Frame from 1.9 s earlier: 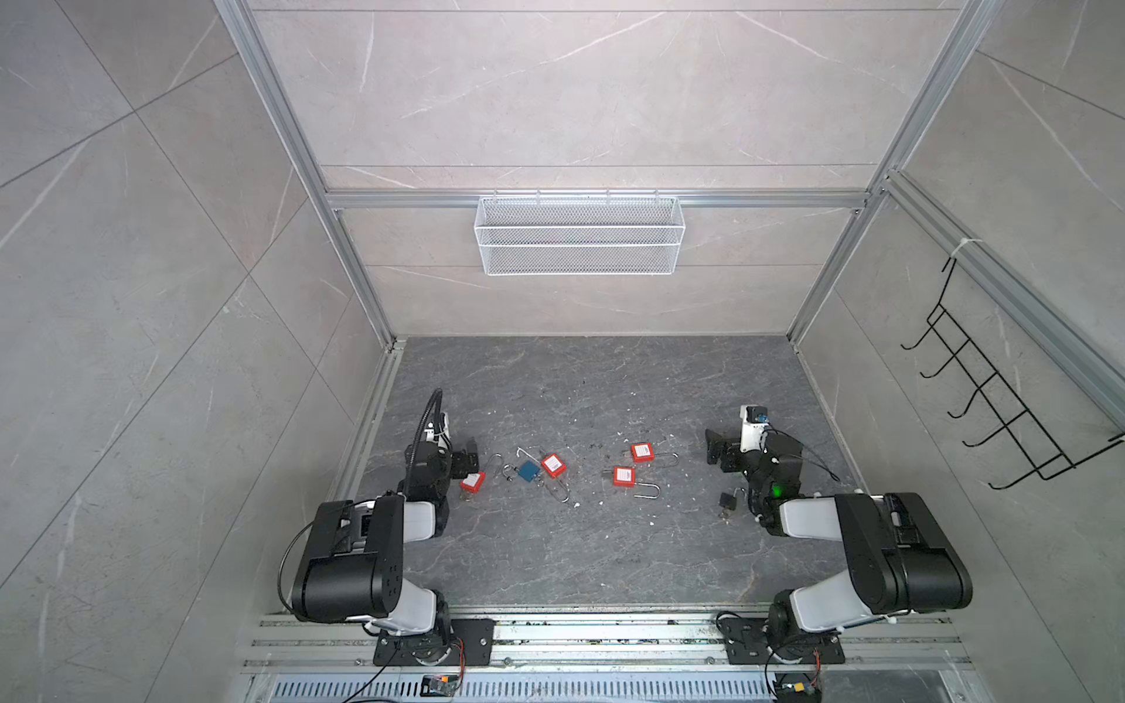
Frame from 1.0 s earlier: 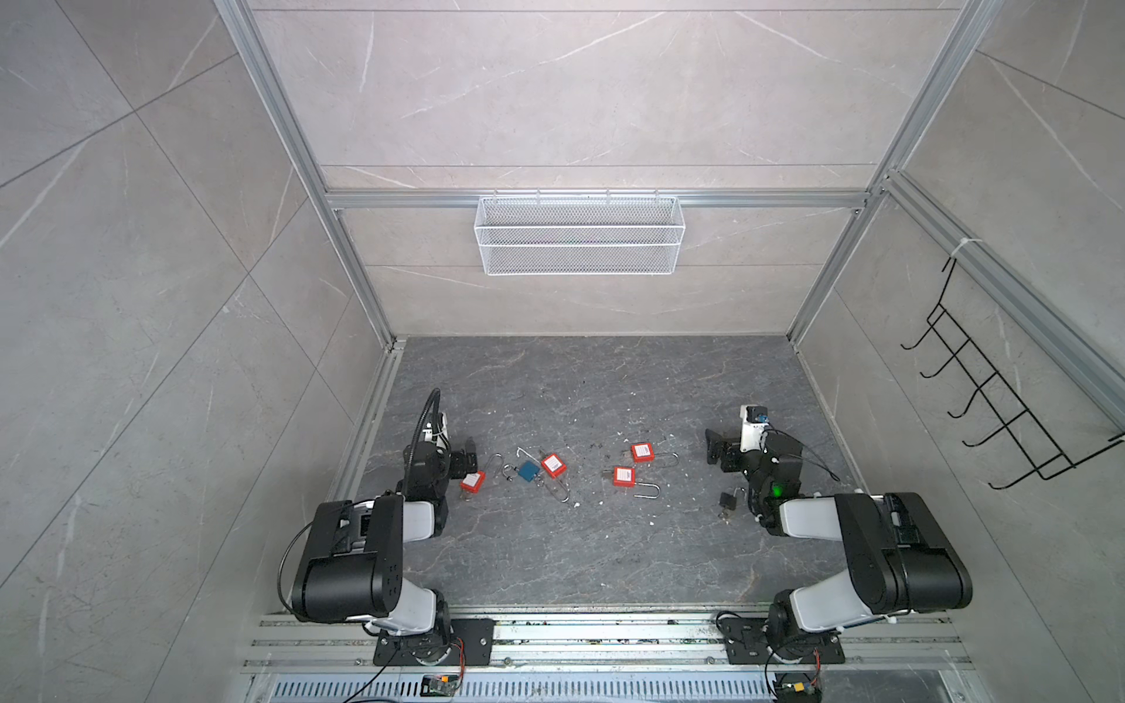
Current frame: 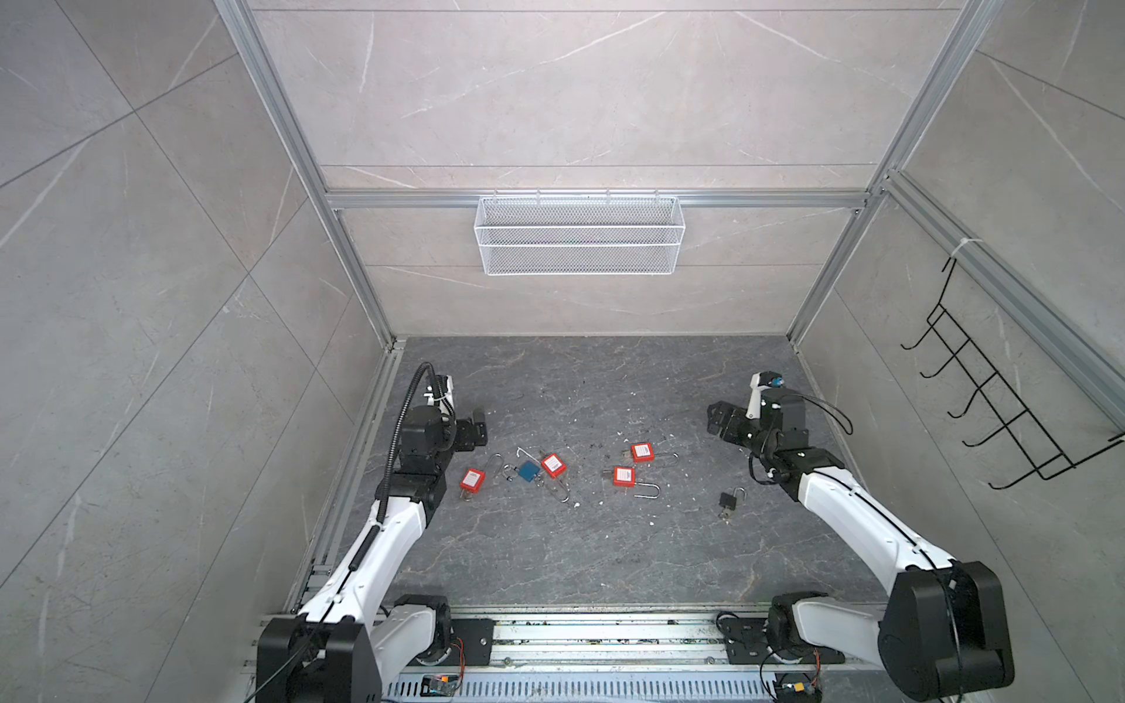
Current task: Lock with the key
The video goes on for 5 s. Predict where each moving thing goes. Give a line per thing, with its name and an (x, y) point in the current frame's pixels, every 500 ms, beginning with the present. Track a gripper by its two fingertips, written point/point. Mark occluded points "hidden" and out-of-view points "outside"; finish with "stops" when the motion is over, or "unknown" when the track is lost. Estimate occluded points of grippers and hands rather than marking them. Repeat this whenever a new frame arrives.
robot's left gripper: (433, 411)/(478, 408) (471, 443)/(511, 441) (495, 452)/(534, 454) (508, 449)/(546, 451) stops
robot's right gripper: (711, 407)/(747, 418) (709, 467)/(745, 485) (713, 496)/(742, 509) (721, 497)/(746, 510) (721, 496)/(744, 508) (720, 494)/(742, 504) (716, 491)/(737, 501) (715, 493)/(735, 501) (716, 495)/(735, 501) (707, 499)/(724, 504) (684, 505)/(704, 507)

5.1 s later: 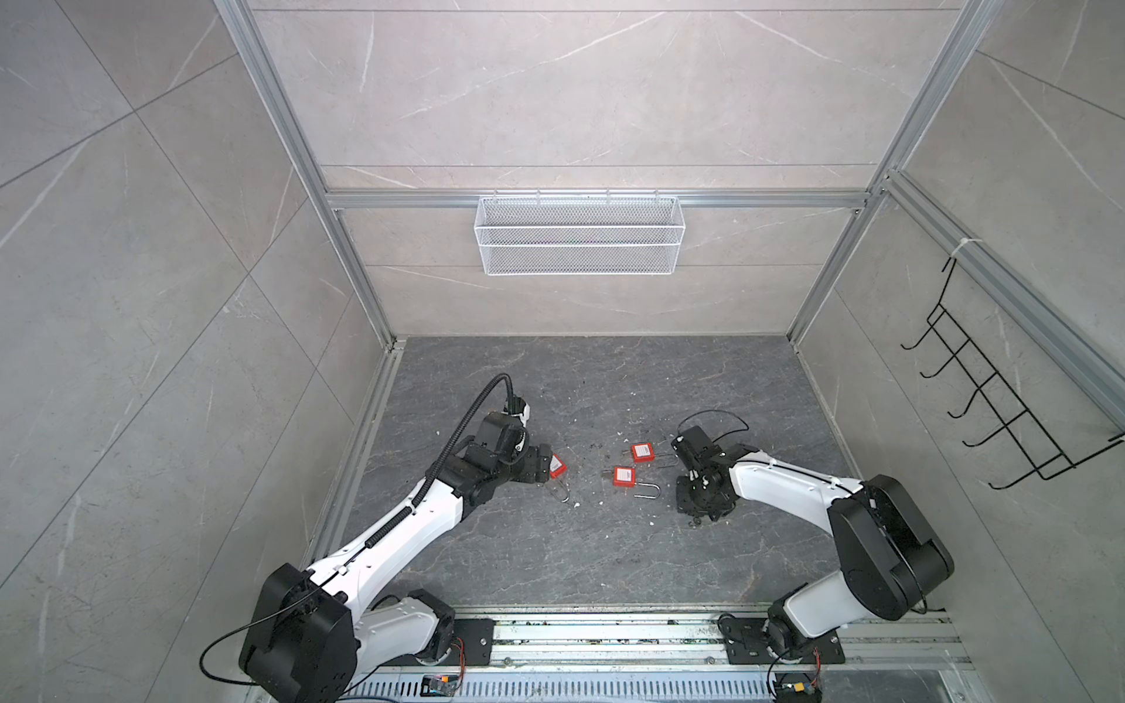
robot's left gripper: (510, 451)/(550, 455) (510, 451)/(550, 455) (519, 450)/(556, 456) (535, 443)/(569, 452) (534, 447)/(568, 457) (533, 447)/(568, 457) (534, 448)/(568, 458) (552, 443)/(574, 461) (580, 456)/(587, 483) (593, 448)/(602, 467) (588, 470)/(594, 496)
robot's right gripper: (682, 505)/(705, 507) (683, 507)/(702, 509) (673, 505)/(689, 501) (654, 483)/(675, 474) (679, 525)/(705, 520) (682, 521)/(702, 520) (681, 519)/(695, 517) (643, 481)/(653, 471) (632, 492)/(636, 478) (632, 491)/(634, 475) (631, 502)/(632, 486)

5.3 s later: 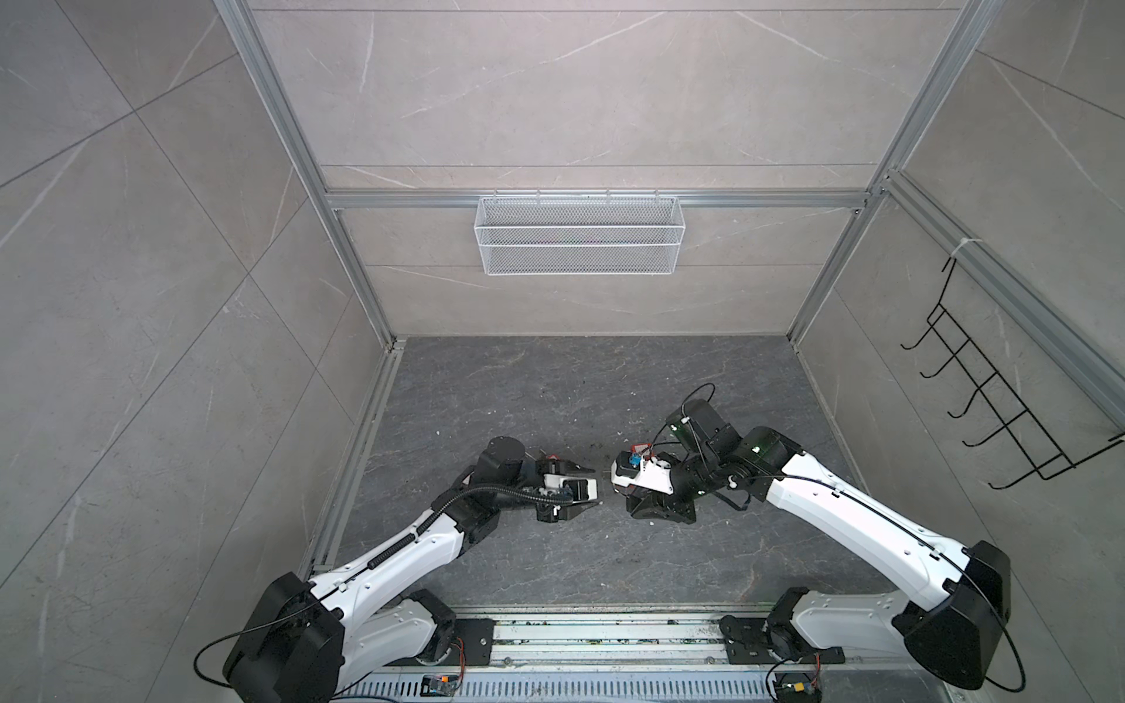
small black padlock: hidden hidden hidden hidden (624, 501) (619, 499) (611, 495) (606, 496) (601, 498) (597, 499) (592, 501)
robot's left gripper: (594, 472)/(595, 502) (609, 478)/(607, 503) (618, 477)/(615, 498) (620, 498)/(620, 499) (612, 495)/(612, 497) (601, 488)/(601, 490) (604, 494)/(604, 496) (605, 499)/(606, 500) stops
robot's right gripper: (634, 515)/(633, 498) (639, 521)/(638, 505) (636, 523)/(635, 507) (636, 523)/(635, 506) (634, 502)/(633, 467) (643, 510)/(643, 478) (625, 504)/(625, 482) (622, 504)/(621, 496) (622, 510)/(622, 502) stops

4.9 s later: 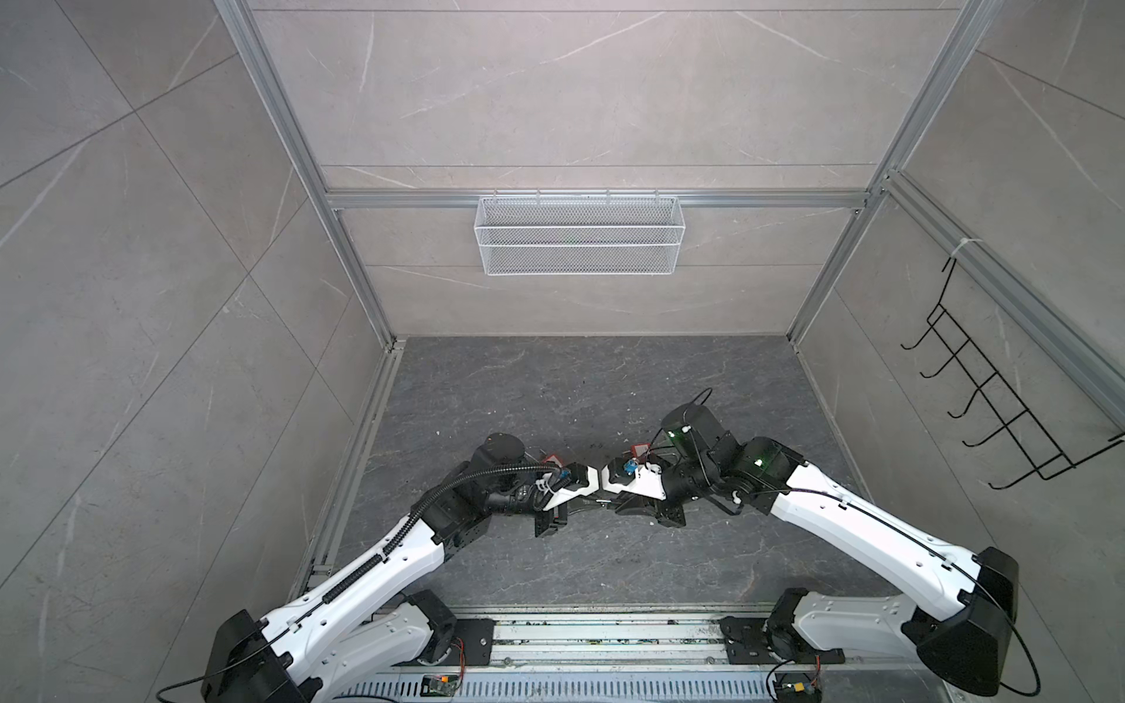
small black padlock: (592, 501) (589, 503) (586, 502) (588, 502) (592, 504) (595, 504) (602, 504) (608, 504) (604, 504) (616, 502) (638, 499)
robot's left gripper: (600, 502)/(600, 505) (602, 507)/(602, 510) (602, 506)/(603, 508) (604, 503)/(604, 505) (611, 506)/(612, 508) (602, 492)/(602, 494) (601, 499)/(601, 500) (605, 506)/(605, 508) (605, 507)/(605, 508) (604, 507)/(604, 509) (622, 493)/(622, 495)
robot's right gripper: (618, 511)/(617, 504) (616, 517)/(615, 510) (615, 517)/(614, 510) (614, 510)/(613, 503) (617, 513)/(616, 506) (623, 513)/(622, 487) (639, 518)/(638, 500) (630, 506)/(630, 497) (629, 511)/(629, 507) (637, 511)/(637, 510) (693, 474)/(693, 474)

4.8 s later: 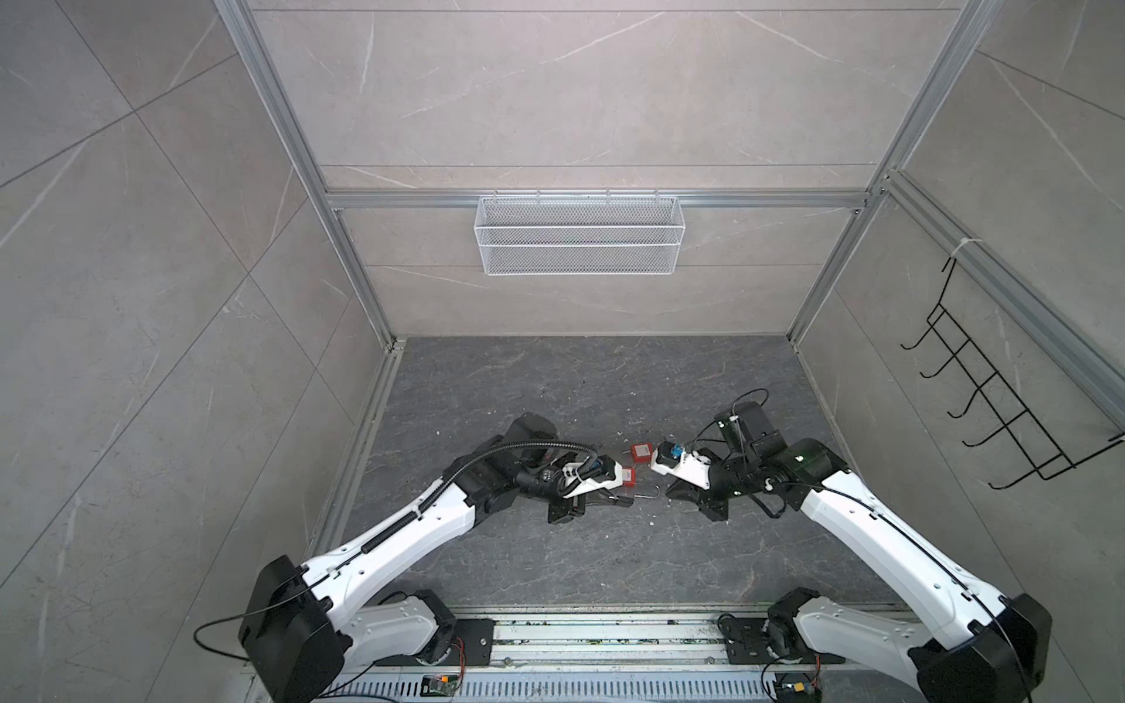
small black padlock: (626, 501) (657, 497) (677, 510) (680, 515) (682, 511) (682, 511) (682, 511) (682, 511) (682, 511) (682, 511) hidden
robot's left gripper: (610, 499)/(610, 501) (648, 493)/(648, 494) (672, 502)/(672, 503) (677, 509)/(677, 510) (689, 491)/(688, 503) (643, 426)/(648, 441) (592, 461)/(600, 478) (586, 464)/(595, 480) (585, 467)/(593, 483) (581, 469)/(589, 486) (575, 474)/(584, 491)
robot's right gripper: (667, 496)/(667, 495) (732, 453)/(733, 453) (748, 458)/(748, 458) (752, 469)/(752, 468) (754, 477)/(755, 477) (731, 478)/(731, 477) (709, 480)/(710, 480) (703, 494)/(704, 494) (692, 498)/(704, 483) (683, 523)/(685, 497) (678, 525)/(678, 496)

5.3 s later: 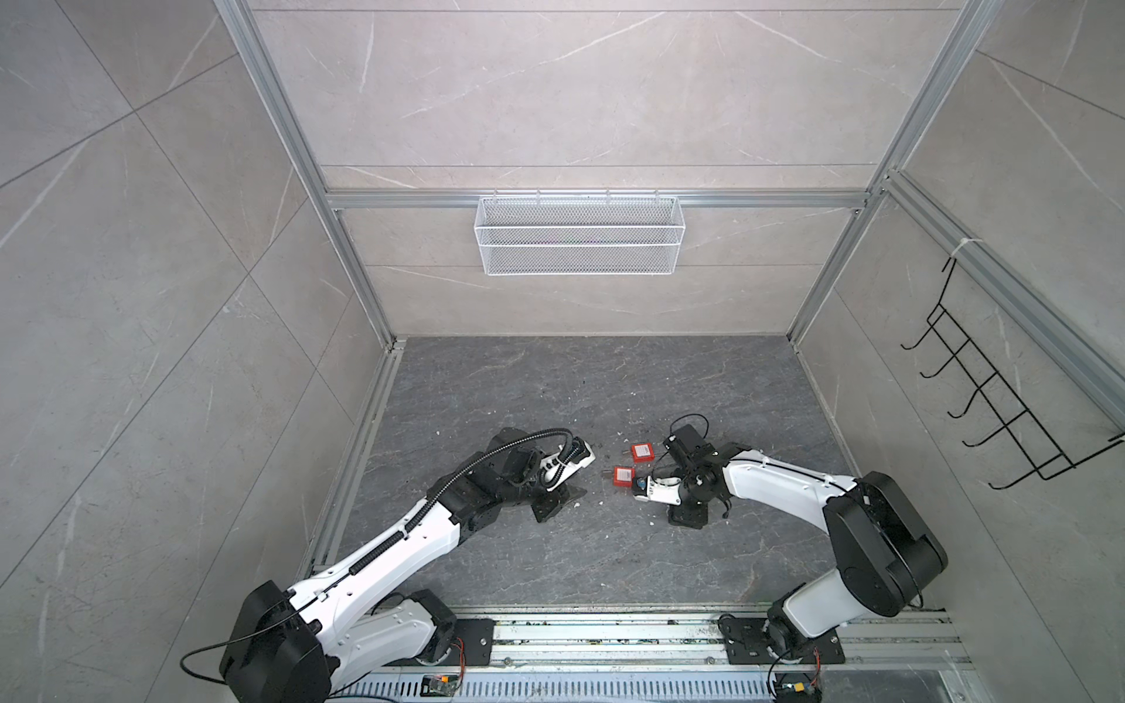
robot's left gripper: (575, 475)/(584, 492) (574, 477)/(582, 494) (573, 477)/(581, 494) (569, 475)/(578, 492) (554, 462)/(568, 475) (551, 462)/(565, 472) (544, 450)/(558, 459) (542, 451)/(556, 461) (542, 455)/(557, 464) (542, 454)/(556, 463) (545, 442)/(560, 450)
robot's right gripper: (674, 524)/(674, 497) (672, 516)/(681, 497) (675, 510)/(687, 496) (670, 491)/(687, 478) (641, 470)/(661, 457) (626, 436)/(655, 448) (630, 438)/(644, 463) (631, 440)/(641, 467) (635, 445)/(643, 462) (648, 440)/(660, 452) (655, 422)/(673, 419)

